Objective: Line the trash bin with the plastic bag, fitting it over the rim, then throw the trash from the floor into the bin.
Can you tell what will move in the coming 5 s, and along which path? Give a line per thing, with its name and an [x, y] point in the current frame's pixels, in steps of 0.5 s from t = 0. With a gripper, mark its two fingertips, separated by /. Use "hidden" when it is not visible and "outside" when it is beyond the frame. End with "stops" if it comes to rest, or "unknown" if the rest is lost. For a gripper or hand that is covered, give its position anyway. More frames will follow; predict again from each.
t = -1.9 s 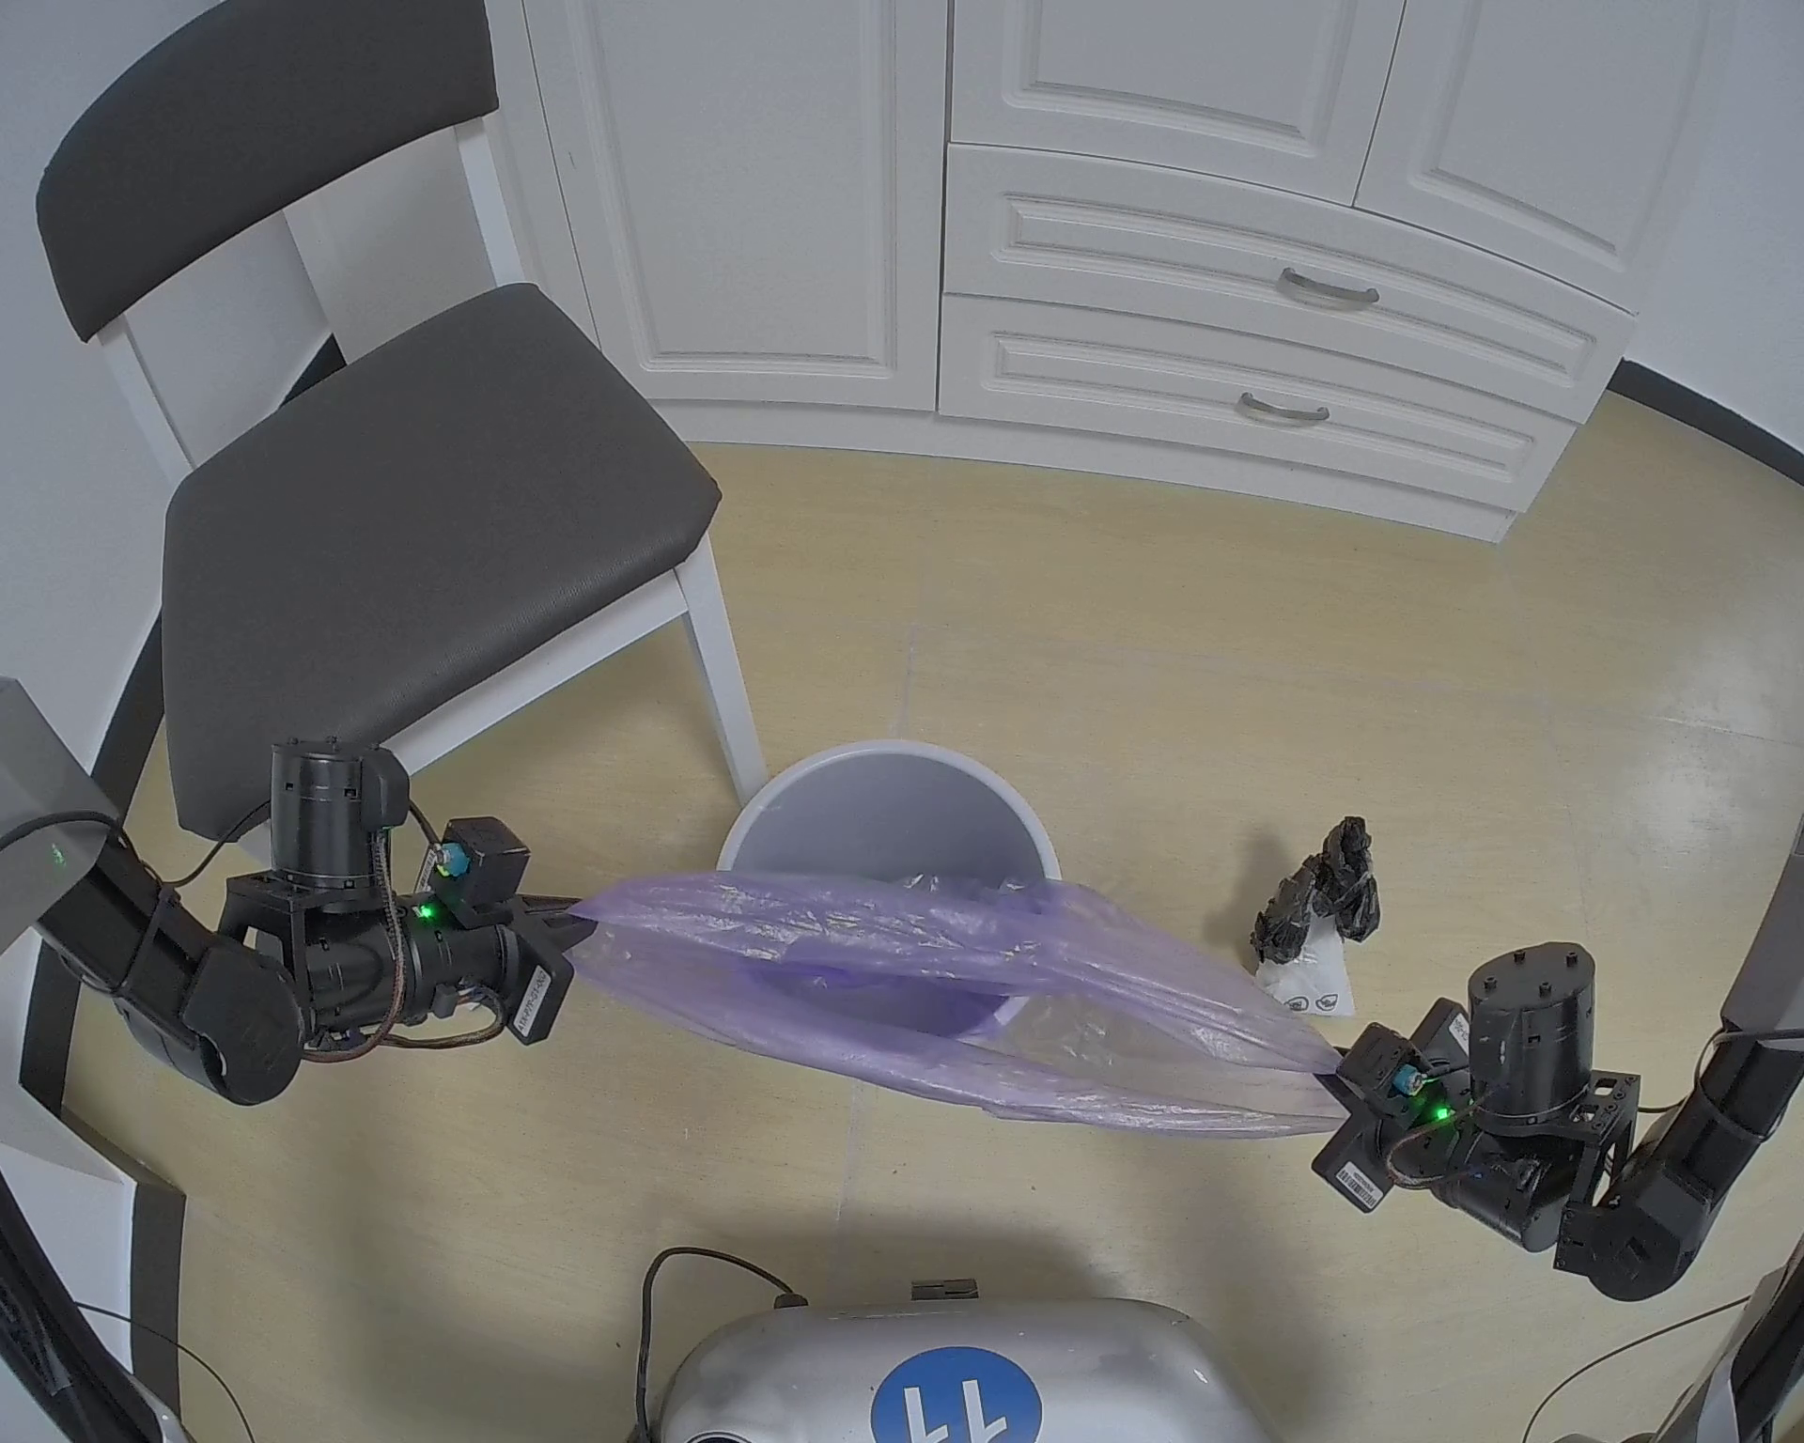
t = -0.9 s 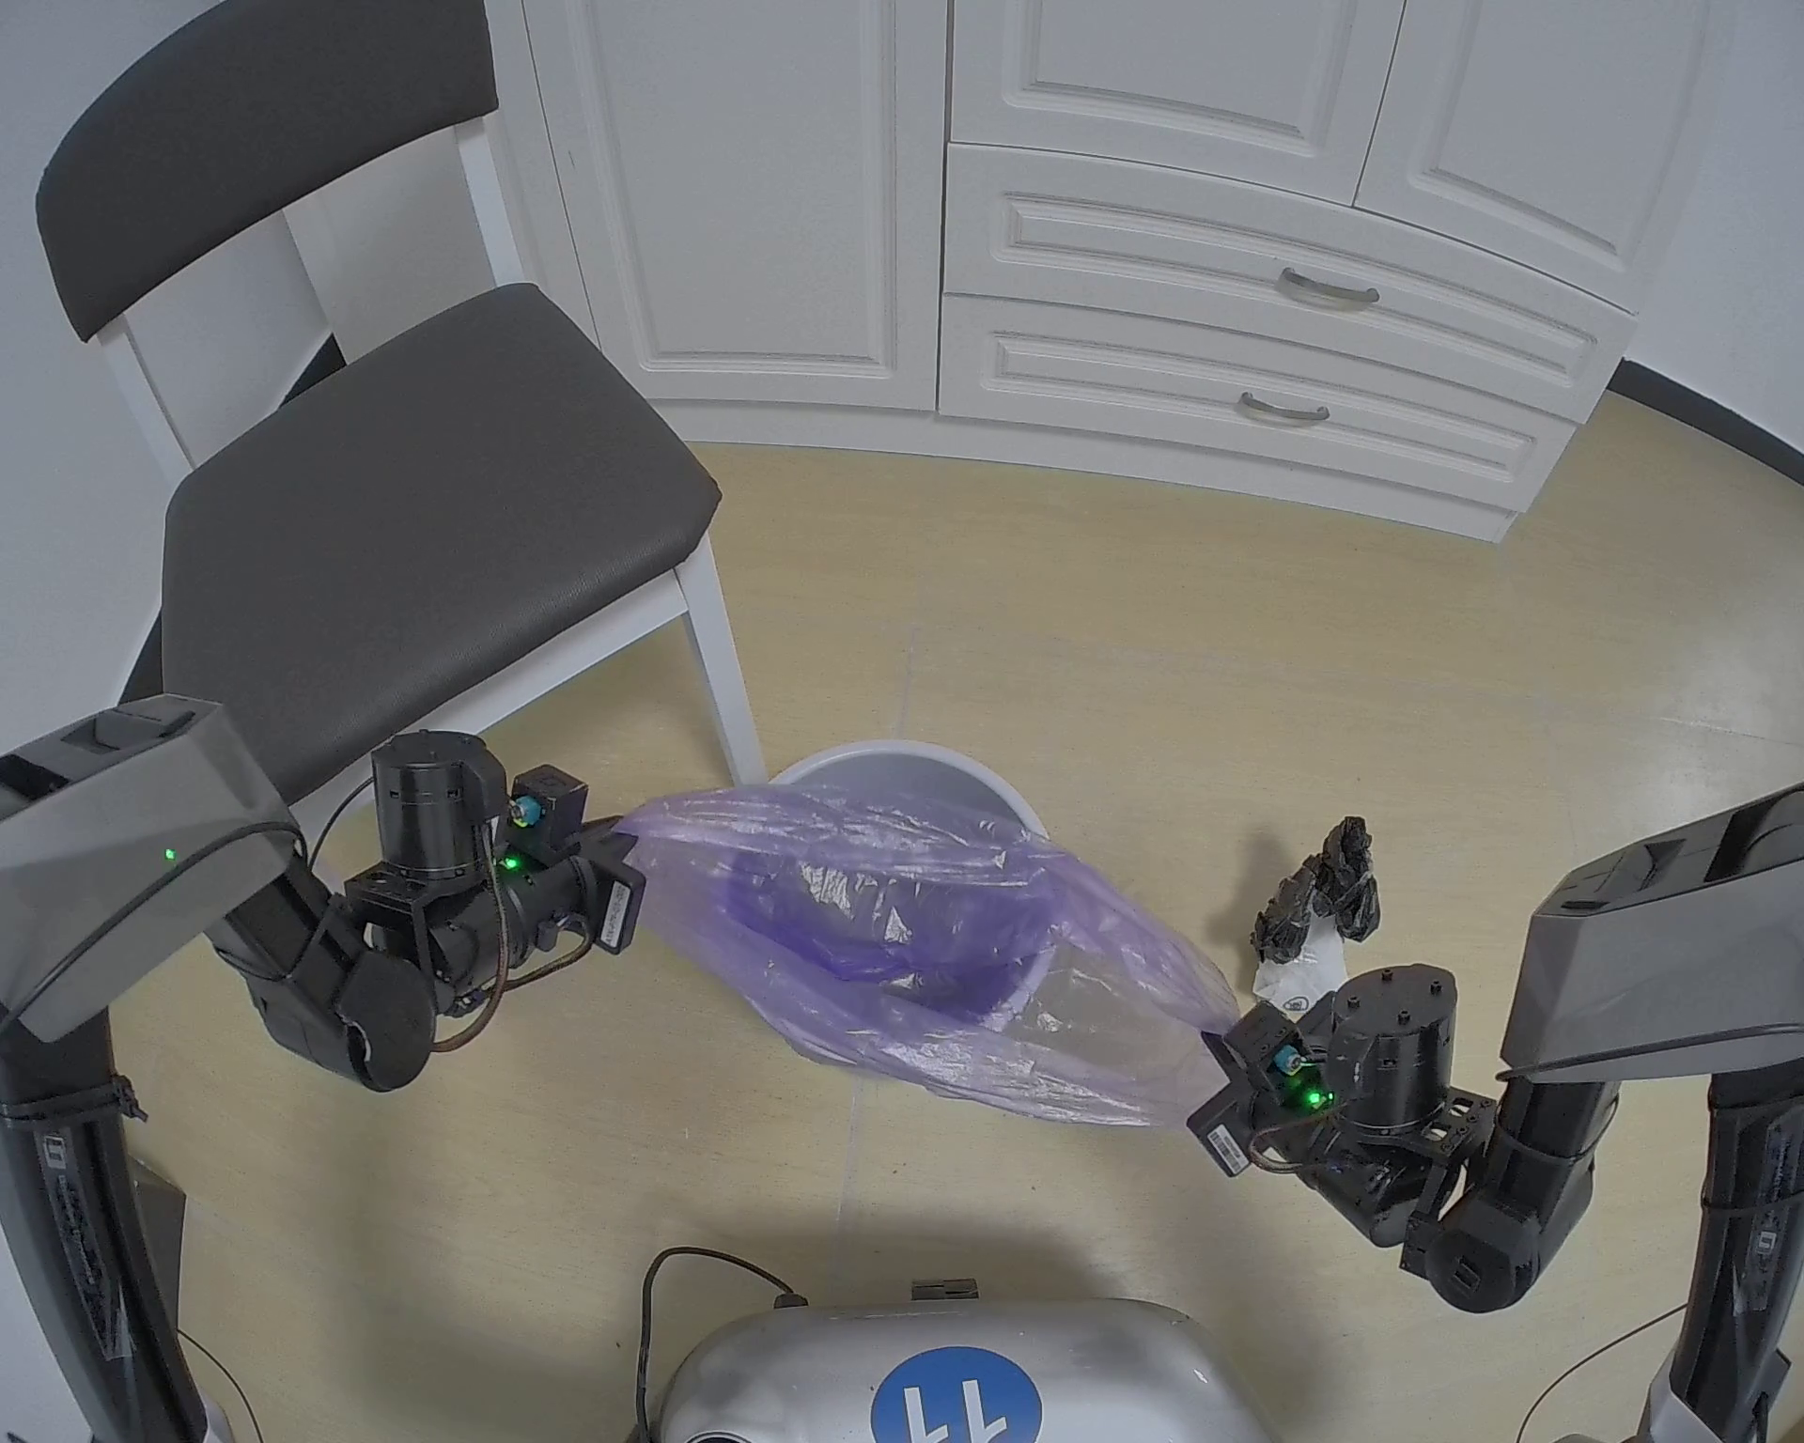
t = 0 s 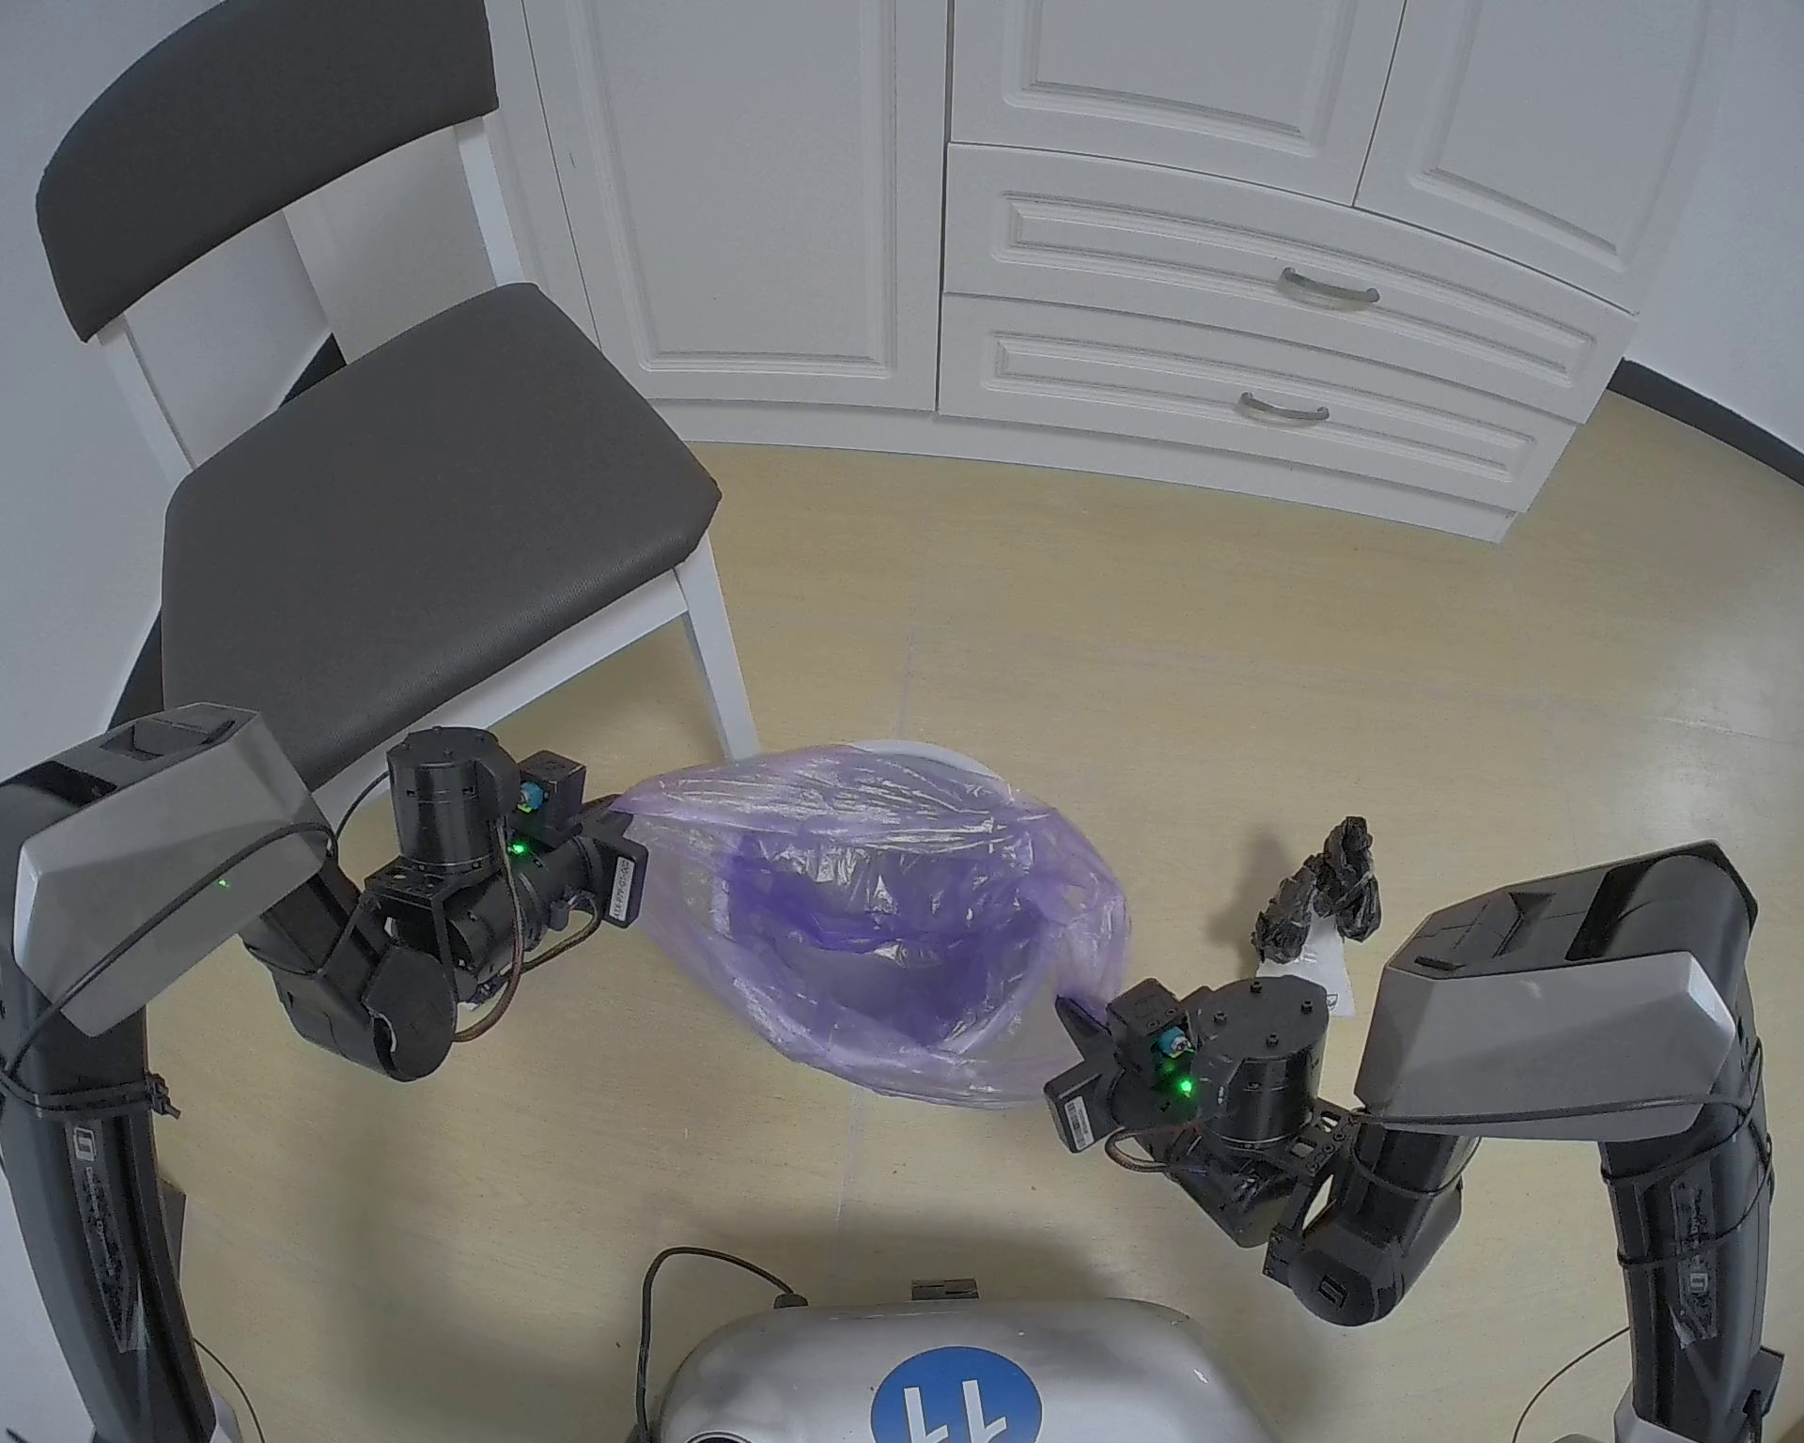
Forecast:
purple plastic bag: [885, 919] [882, 906] [895, 904] [903, 911] [906, 913] [899, 929] [892, 957] stops
robot's left gripper: [618, 807]/[625, 809] [620, 819]/[627, 822] [642, 834]/[649, 837] [640, 842]/[646, 845] [634, 837]/[641, 840] [613, 819]/[619, 821] [582, 804]/[589, 806] [650, 806]/[657, 807] [636, 808]/[665, 816] [589, 805]/[709, 846] [557, 797]/[673, 864]
robot's right gripper: [1067, 1002]/[1074, 998] [1036, 944]/[1044, 941] [1096, 917]/[1103, 914] [1112, 950]/[1119, 947] [1050, 1002]/[1176, 932] [1115, 952]/[1239, 897] [1121, 913]/[1250, 861] [1055, 942]/[1190, 884] [963, 1005]/[1102, 937] [951, 1042]/[1098, 956] [974, 1080]/[1123, 982]

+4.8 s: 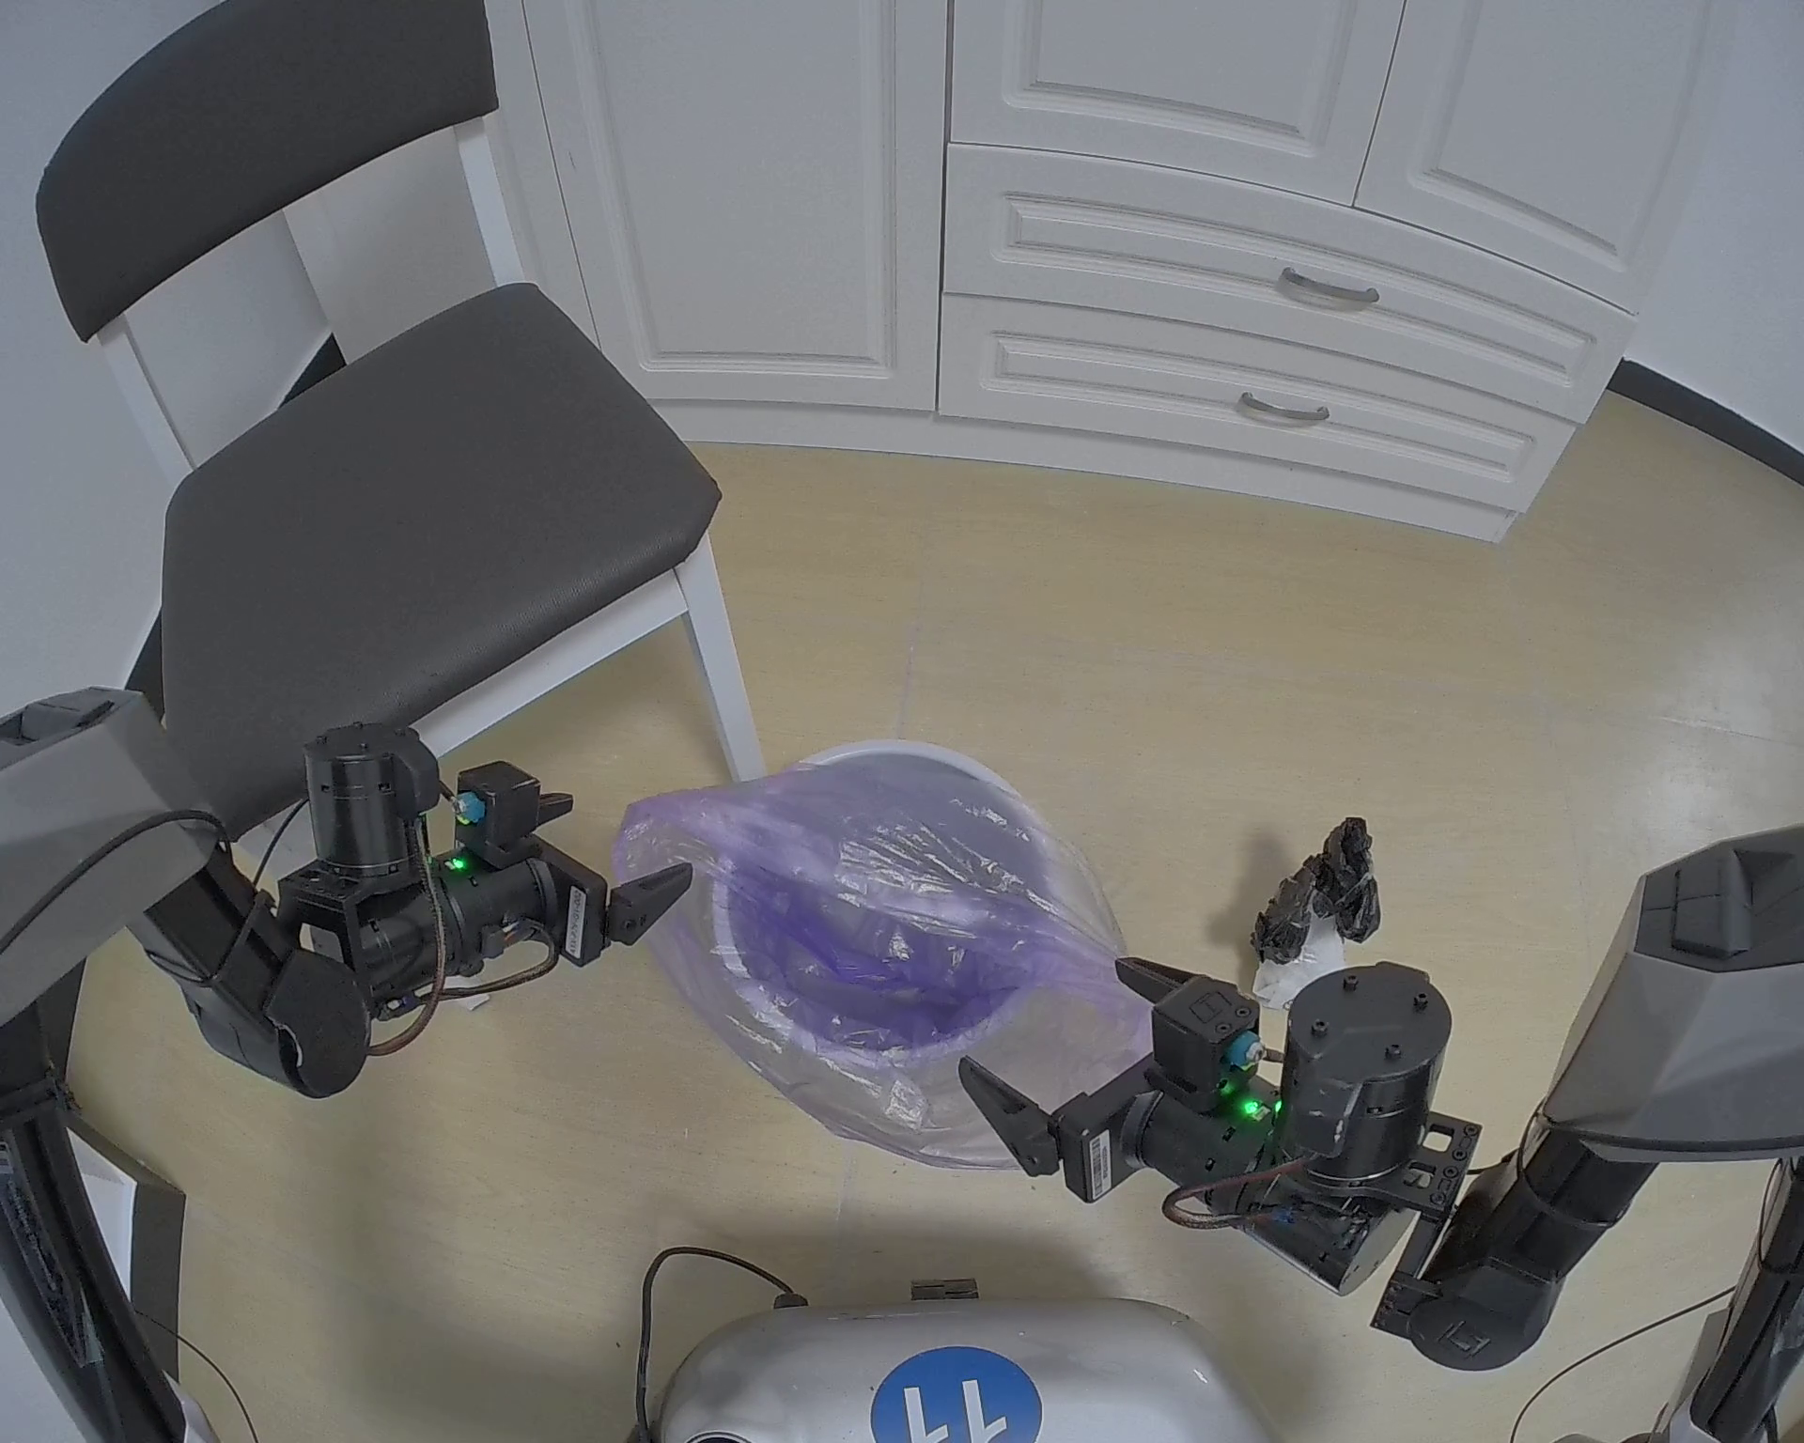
purple plastic bag: [888, 958] [890, 958] [893, 958] [894, 958] [889, 958] [884, 958] [880, 958] [881, 940] [883, 913] [885, 886] [890, 882]
robot's left gripper: [566, 806]/[681, 871] [552, 778]/[673, 849] [553, 744]/[678, 816] [540, 712]/[672, 774] [543, 715]/[673, 774] [520, 683]/[650, 739] [515, 679]/[644, 735] [517, 683]/[646, 738] [516, 683]/[645, 738] [520, 688]/[649, 744] [530, 698]/[658, 756]
robot's right gripper: [972, 1067]/[1120, 972] [995, 1068]/[1146, 972] [1036, 1101]/[1188, 997] [1076, 1104]/[1203, 941] [1018, 1105]/[1113, 934] [869, 1019]/[961, 881] [883, 948]/[974, 829] [897, 932]/[989, 818] [931, 852]/[936, 846] [929, 681]/[935, 676] [1028, 658]/[1034, 655]

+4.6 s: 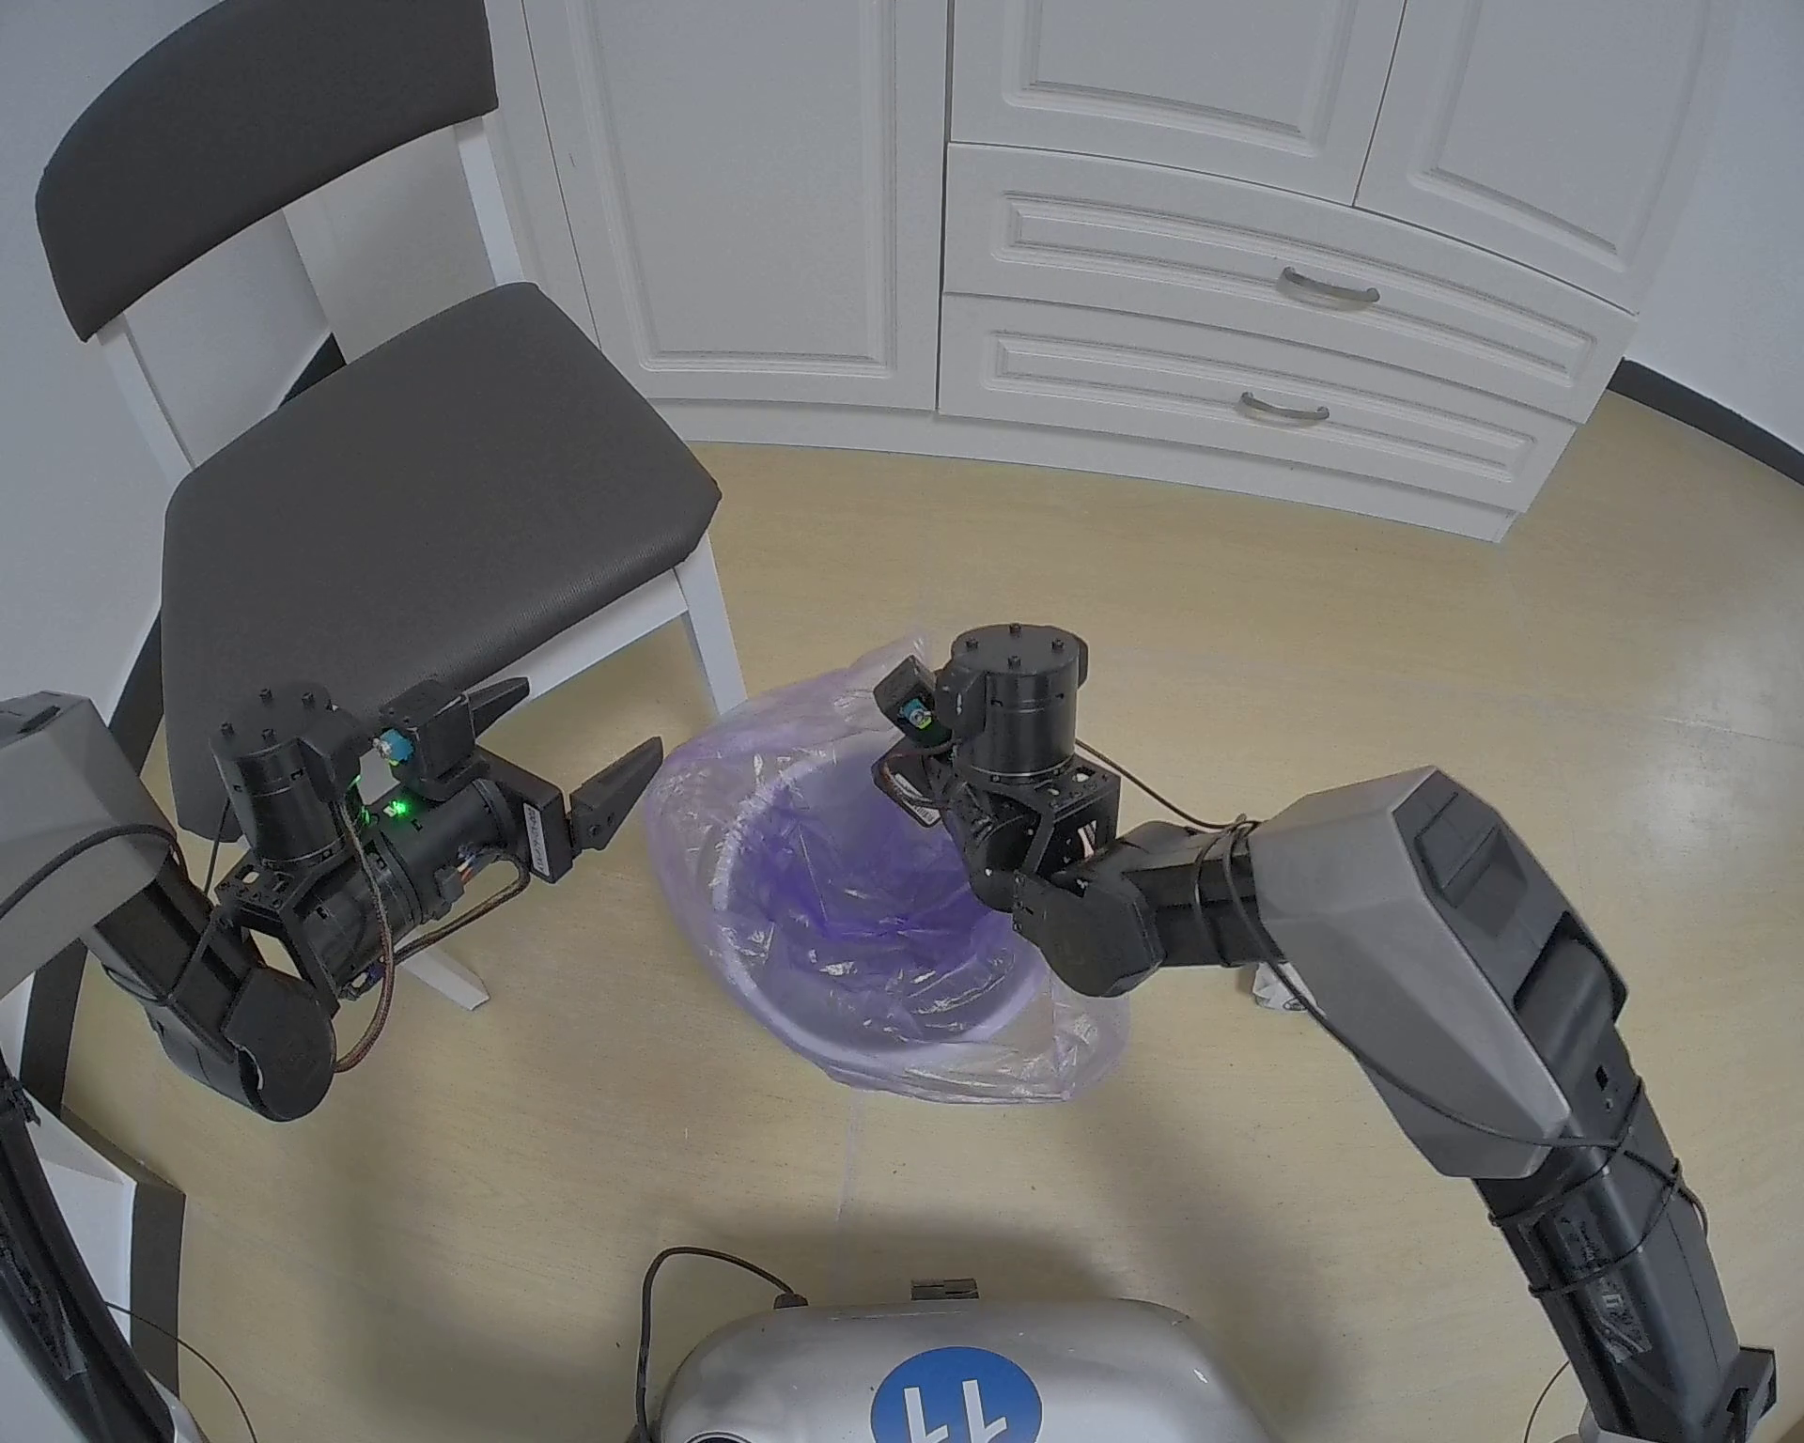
purple plastic bag: [885, 882] [891, 882] [897, 882] [899, 884] [899, 886] [899, 888] [901, 888] [908, 888] [911, 904] [915, 921] [909, 939]
robot's left gripper: [522, 690]/[650, 746] [531, 700]/[660, 757] [543, 701]/[672, 760] [569, 727]/[696, 787] [593, 730]/[712, 751] [594, 804]/[709, 801] [592, 802]/[704, 785] [590, 789]/[701, 766] [598, 816]/[709, 796] [575, 846]/[688, 836] [559, 862]/[674, 877]
robot's right gripper: [935, 687]/[940, 682] [1045, 657]/[1051, 653] [993, 678]/[1105, 626] [1005, 767]/[1121, 698] [1029, 750]/[1159, 773] [1008, 778]/[1132, 824] [1037, 810]/[1156, 847] [1080, 778]/[1187, 826] [1088, 787]/[1185, 840] [1092, 819]/[1192, 868] [1099, 863]/[1214, 878]

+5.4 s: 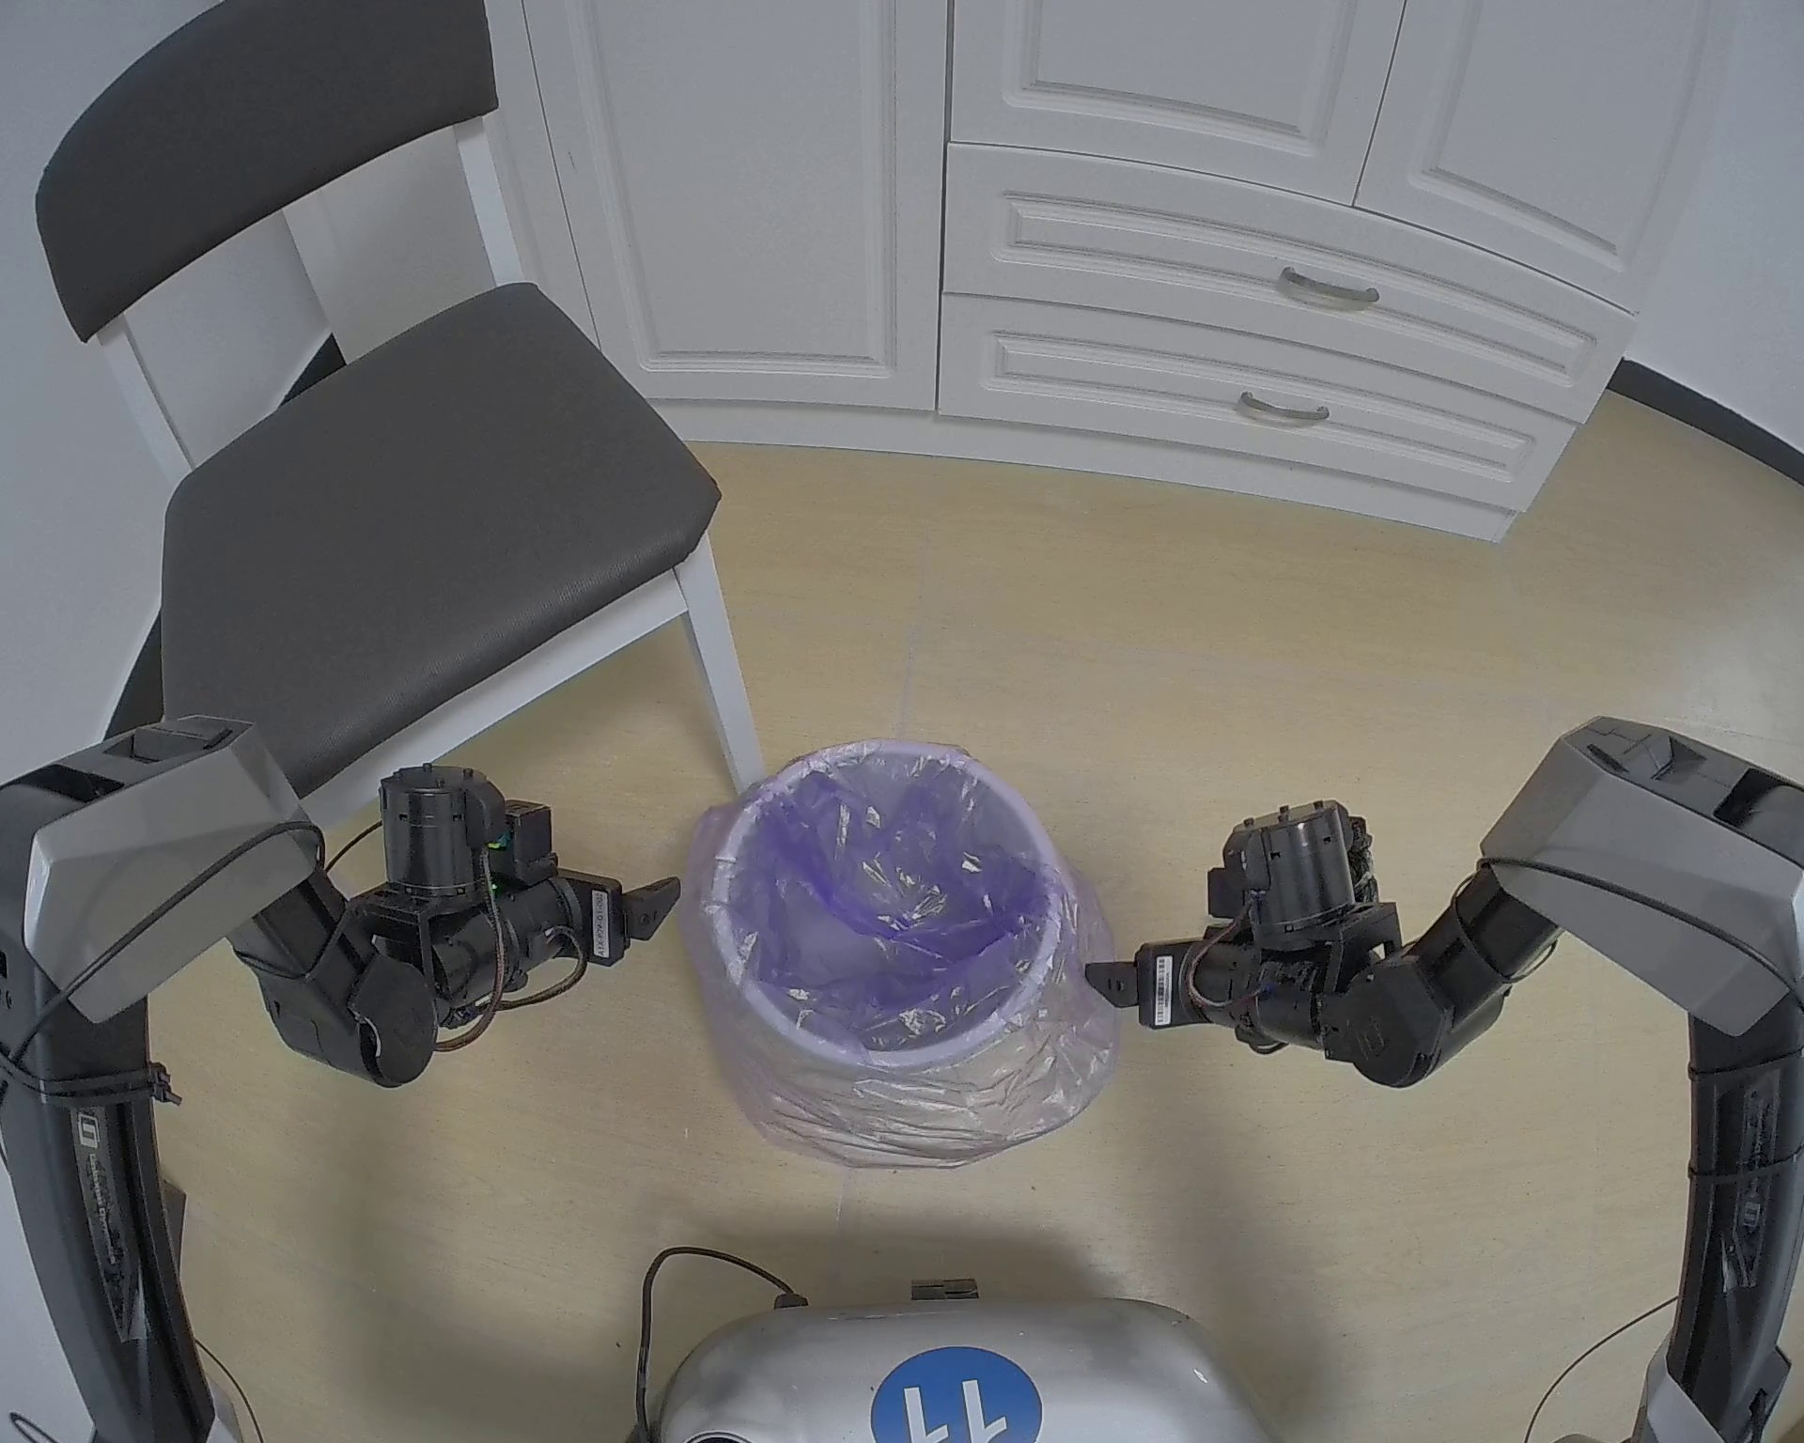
robot's left gripper: [553, 863]/[670, 885] [572, 868]/[690, 894] [620, 866]/[744, 899] [613, 877]/[735, 914] [581, 876]/[700, 911] [566, 875]/[680, 902] [619, 923]/[728, 934] [611, 915]/[722, 918] [587, 876]/[696, 872] [595, 896]/[701, 886] [589, 866]/[698, 855]
robot's right gripper: [1095, 974]/[1211, 960] [1023, 1079]/[1138, 1061] [886, 1117]/[1008, 1101] [901, 1165]/[1025, 1133] [919, 1101]/[1049, 1066] [948, 985]/[1081, 965] [948, 991]/[1079, 972] [948, 1001]/[1078, 980] [947, 986]/[1078, 967] [950, 986]/[1081, 967] [1047, 910]/[1175, 891]

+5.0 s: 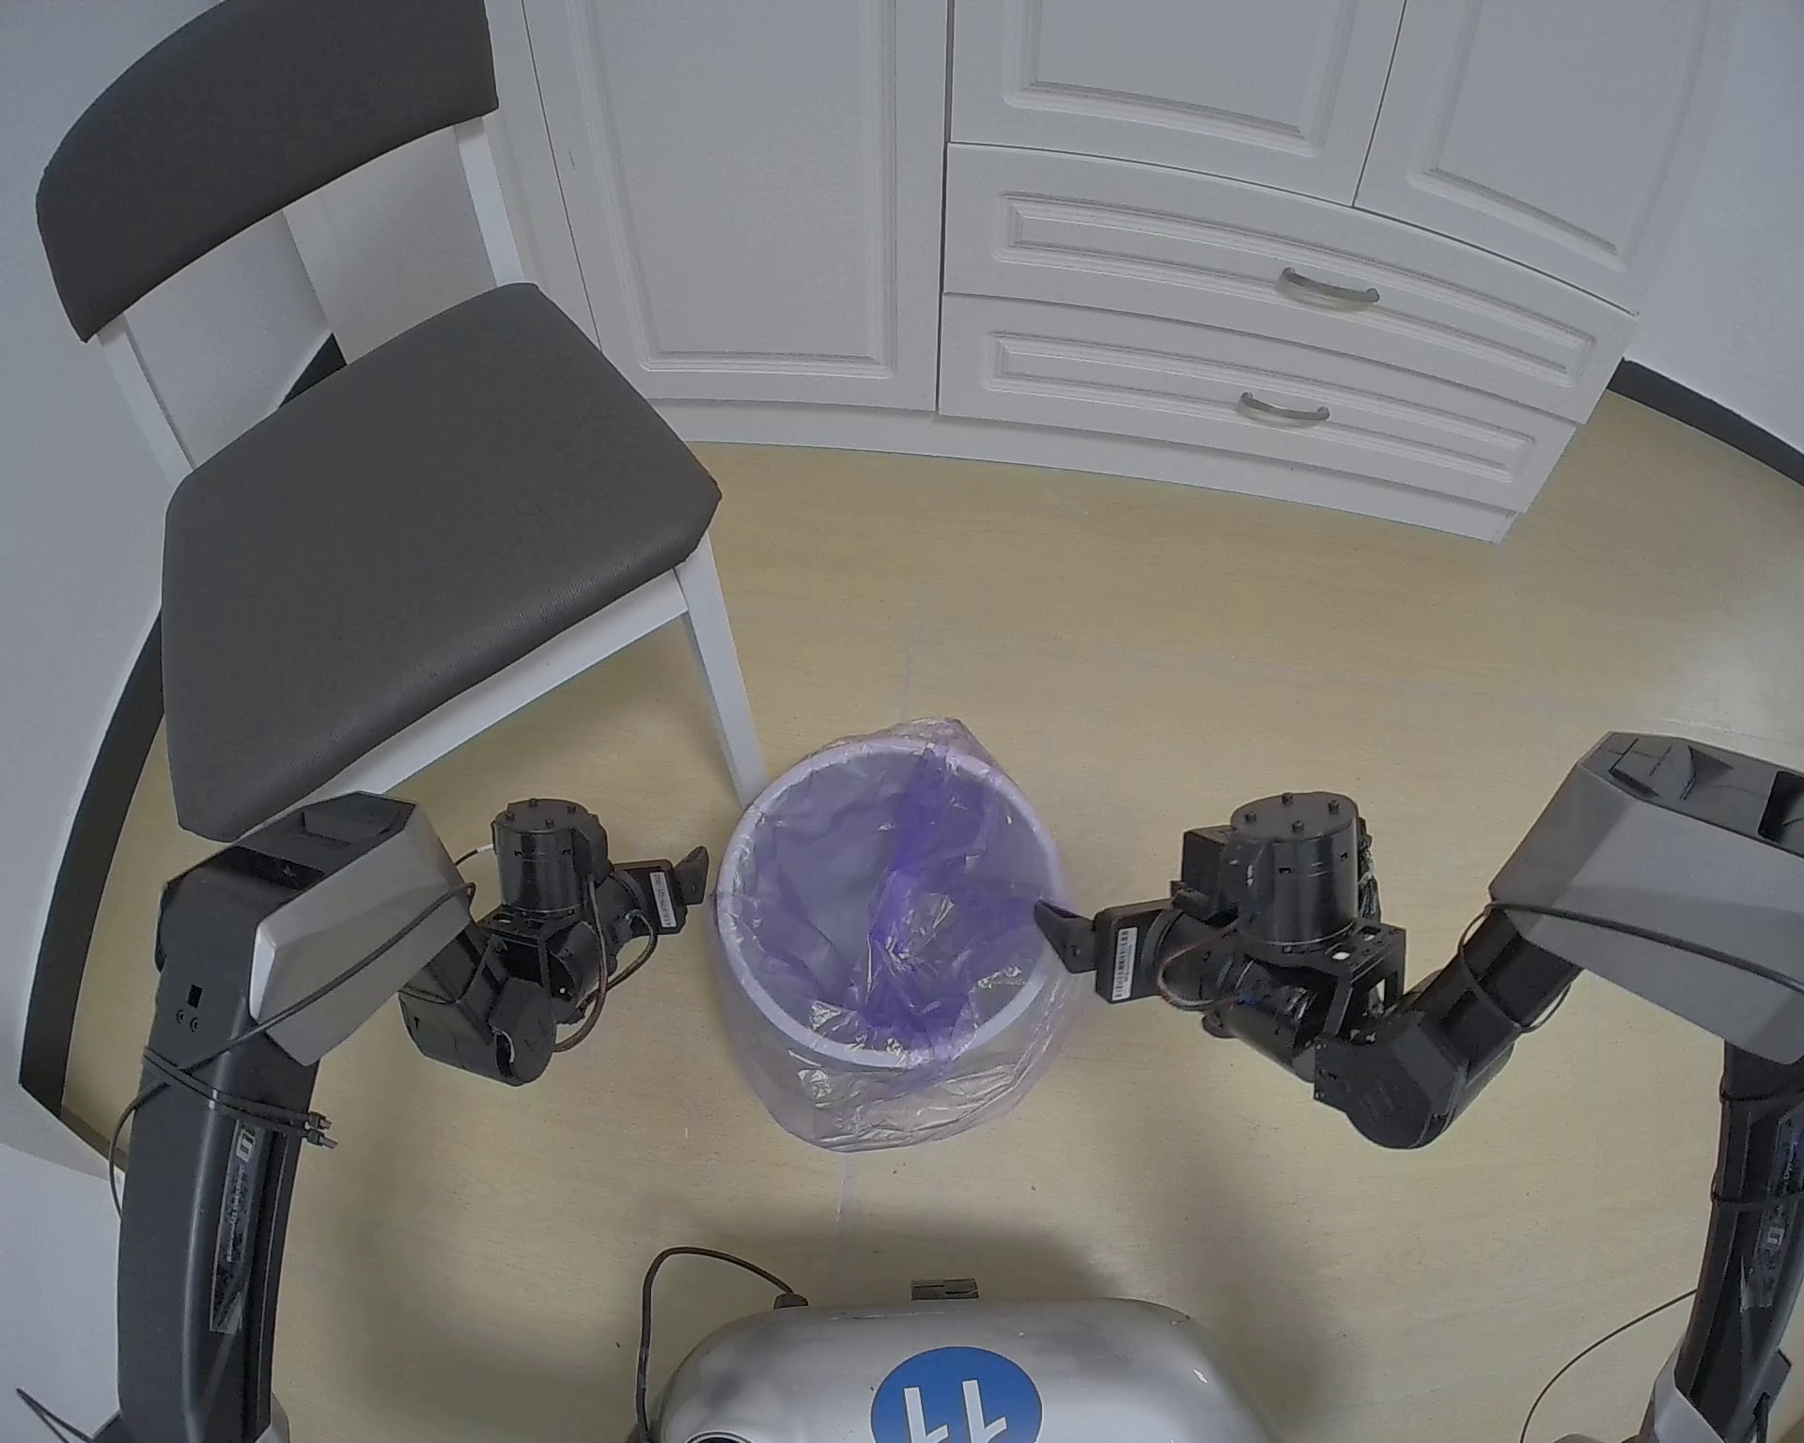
robot's left gripper: [589, 866]/[698, 855] [581, 852]/[691, 842] [590, 870]/[700, 861] [585, 873]/[695, 864] [582, 881]/[693, 880] [581, 879]/[692, 879] [578, 885]/[688, 884] [605, 909]/[714, 917] [642, 906]/[750, 914] [592, 932]/[700, 939] [556, 939]/[668, 951]
robot's right gripper: [1047, 910]/[1175, 891] [1082, 934]/[1193, 939] [1047, 942]/[1146, 966] [1036, 973]/[1136, 996] [1063, 967]/[1165, 991] [1070, 980]/[1172, 1005] [1088, 981]/[1193, 1007] [1086, 990]/[1193, 1014] [1081, 1000]/[1190, 1022] [1099, 975]/[1209, 994] [1145, 931]/[1259, 920]

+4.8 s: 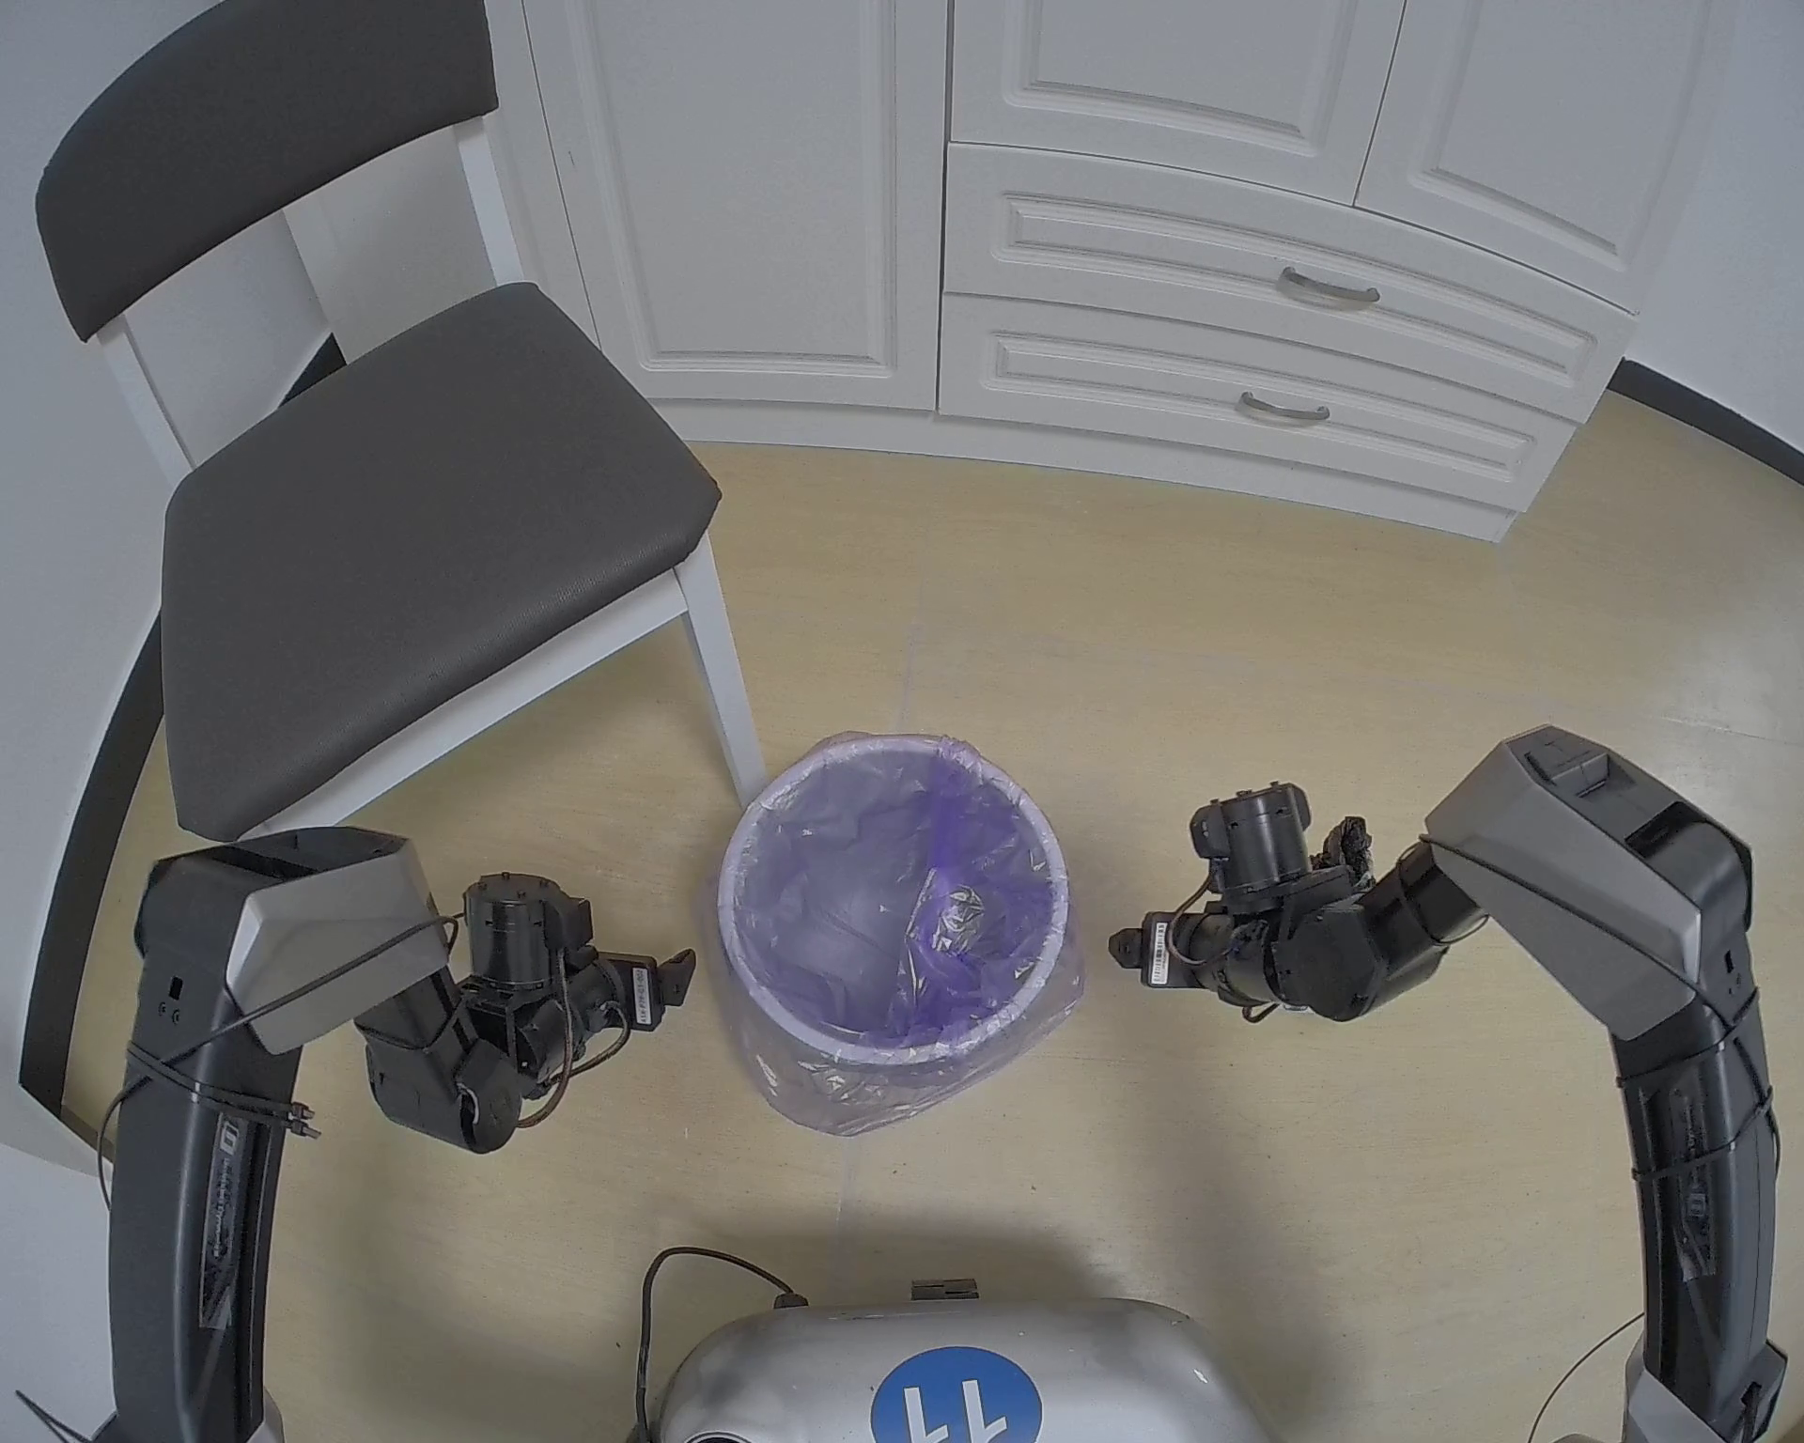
robot's left gripper: [573, 946]/[684, 956] [530, 919]/[645, 934] [549, 869]/[657, 885] [616, 875]/[718, 897] [636, 898]/[739, 916] [577, 947]/[683, 974] [614, 1025]/[728, 1085] [684, 1038]/[801, 1103] [718, 1019]/[833, 1065] [710, 1029]/[826, 1076] [610, 1055]/[722, 1109]
robot's right gripper: [1122, 946]/[1233, 948] [1150, 909]/[1271, 887] [1161, 866]/[1286, 839] [1211, 804]/[1334, 786] [1238, 780]/[1361, 765] [1280, 757]/[1404, 744] [1316, 746]/[1440, 730] [1315, 758]/[1438, 741] stops

